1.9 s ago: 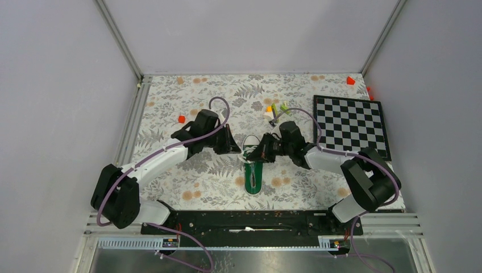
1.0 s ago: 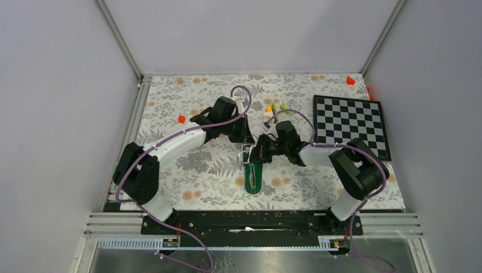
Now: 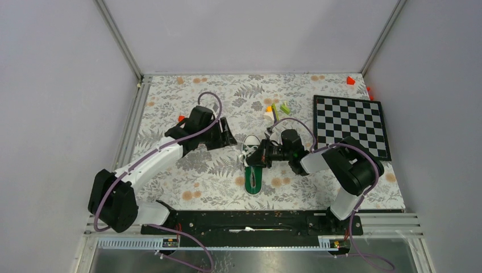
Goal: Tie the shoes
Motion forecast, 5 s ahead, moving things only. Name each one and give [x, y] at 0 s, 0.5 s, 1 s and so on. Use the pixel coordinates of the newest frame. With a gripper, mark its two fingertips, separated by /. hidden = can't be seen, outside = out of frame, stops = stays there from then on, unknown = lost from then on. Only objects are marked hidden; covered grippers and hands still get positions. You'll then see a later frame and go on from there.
robot's left gripper: [226, 146]/[237, 143] [235, 156]/[242, 152] [238, 156]/[242, 154] [241, 160]/[241, 160] stops
robot's right gripper: [243, 162]/[243, 162] [243, 163]/[243, 163] [243, 163]/[243, 163] [243, 163]/[243, 163] [248, 154]/[253, 156] [247, 157]/[256, 157] [244, 150]/[247, 150] [248, 142]/[248, 142] [248, 129]/[248, 129] [244, 124]/[254, 122] [253, 142]/[263, 141]

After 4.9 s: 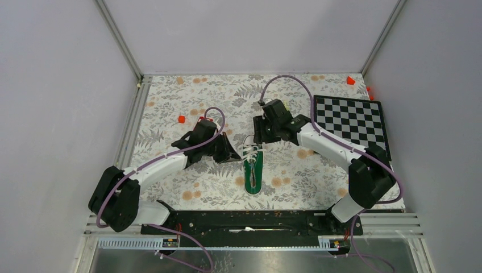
robot's left gripper: [240, 159]/[241, 159] [240, 159]/[241, 159] [241, 159]/[241, 159] [241, 160]/[241, 159] [241, 160]/[241, 159] [241, 160]/[242, 160] [240, 156]/[240, 155] [230, 149]/[231, 149] stops
robot's right gripper: [254, 141]/[264, 139] [247, 146]/[255, 148] [248, 146]/[252, 148] [252, 144]/[252, 144] [247, 120]/[247, 120] [237, 111]/[249, 114] [254, 143]/[263, 142] [253, 158]/[259, 155] [248, 155]/[255, 152] [251, 155]/[258, 152] [247, 152]/[255, 151]

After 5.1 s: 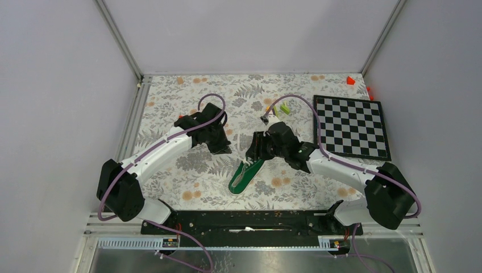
robot's left gripper: [230, 152]/[230, 152] [231, 153]/[231, 152] [230, 153]/[231, 153] [230, 152]/[230, 152] [230, 152]/[230, 152] [230, 152]/[230, 152] [230, 152]/[230, 152] [228, 157]/[228, 157] [226, 178]/[237, 177] [223, 158]/[236, 155] [228, 161]/[237, 159]
robot's right gripper: [246, 153]/[254, 152] [241, 157]/[247, 153] [248, 157]/[254, 154] [245, 154]/[252, 151] [244, 158]/[250, 157] [243, 158]/[250, 157] [246, 159]/[246, 159] [250, 156]/[250, 156] stops

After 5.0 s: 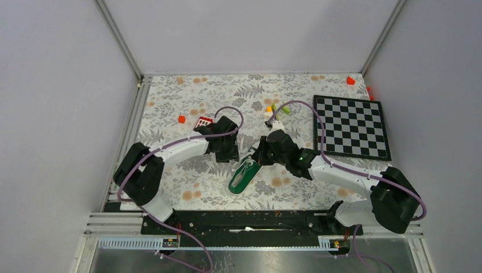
robot's left gripper: [229, 161]/[238, 160] [235, 163]/[236, 163] [219, 166]/[219, 166] [220, 168]/[221, 168] [228, 164]/[228, 164] [233, 165]/[234, 165] [235, 161]/[236, 160] [228, 174]/[229, 174] [223, 161]/[239, 163] [236, 165]/[245, 168] [239, 165]/[249, 167]

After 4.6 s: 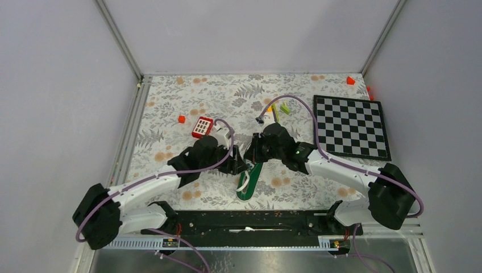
robot's left gripper: [239, 164]/[248, 167] [239, 166]/[249, 168] [250, 166]/[252, 166] stops
robot's right gripper: [244, 156]/[244, 156] [244, 156]/[244, 156] [244, 156]/[244, 156] [243, 156]/[243, 156] [245, 150]/[254, 149] [260, 165]/[263, 164] [252, 165]/[256, 164] [249, 160]/[252, 159] stops

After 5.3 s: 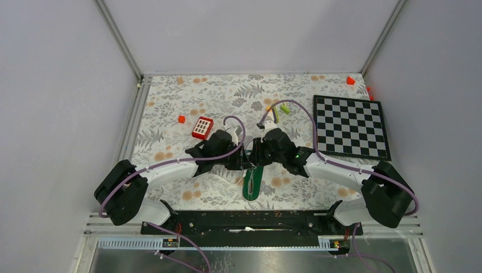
robot's right gripper: [248, 159]/[252, 158] [249, 159]/[253, 158] [249, 158]/[252, 157] [248, 160]/[255, 158] [255, 159]/[260, 157] [255, 163]/[260, 162] [260, 160]/[265, 159] [274, 156]/[280, 155] [277, 157]/[283, 157] [273, 162]/[279, 161] [248, 174]/[253, 173]

